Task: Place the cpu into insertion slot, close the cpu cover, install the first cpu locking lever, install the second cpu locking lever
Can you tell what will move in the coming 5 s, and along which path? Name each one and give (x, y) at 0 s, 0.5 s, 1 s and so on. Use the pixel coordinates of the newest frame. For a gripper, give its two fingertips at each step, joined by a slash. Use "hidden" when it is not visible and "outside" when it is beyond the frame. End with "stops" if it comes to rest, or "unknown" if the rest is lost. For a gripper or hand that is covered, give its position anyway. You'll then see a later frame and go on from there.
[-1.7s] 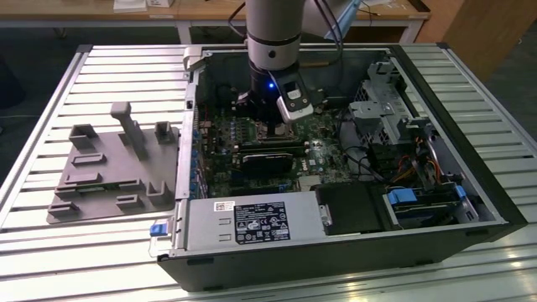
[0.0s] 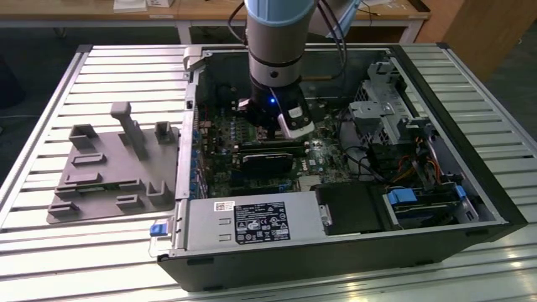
gripper: (272, 138)/(272, 138) (272, 139)/(272, 139) (269, 140)/(269, 140) (268, 140)/(268, 140) (267, 139)/(267, 139) (267, 140)/(267, 140) (267, 142)/(267, 142) (266, 142)/(266, 142) (262, 143)/(262, 143) (259, 143)/(259, 143) (257, 144)/(257, 144)

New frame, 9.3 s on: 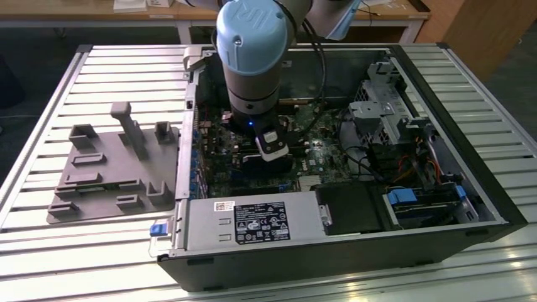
gripper: (256, 143)/(256, 143) (256, 142)/(256, 142) (256, 141)/(256, 141) (257, 139)/(256, 139) (257, 139)/(257, 139) (258, 141)/(258, 140) (259, 141)/(258, 141) (262, 140)/(262, 140) (267, 140)/(267, 140) (272, 139)/(272, 139) (274, 137)/(274, 137)

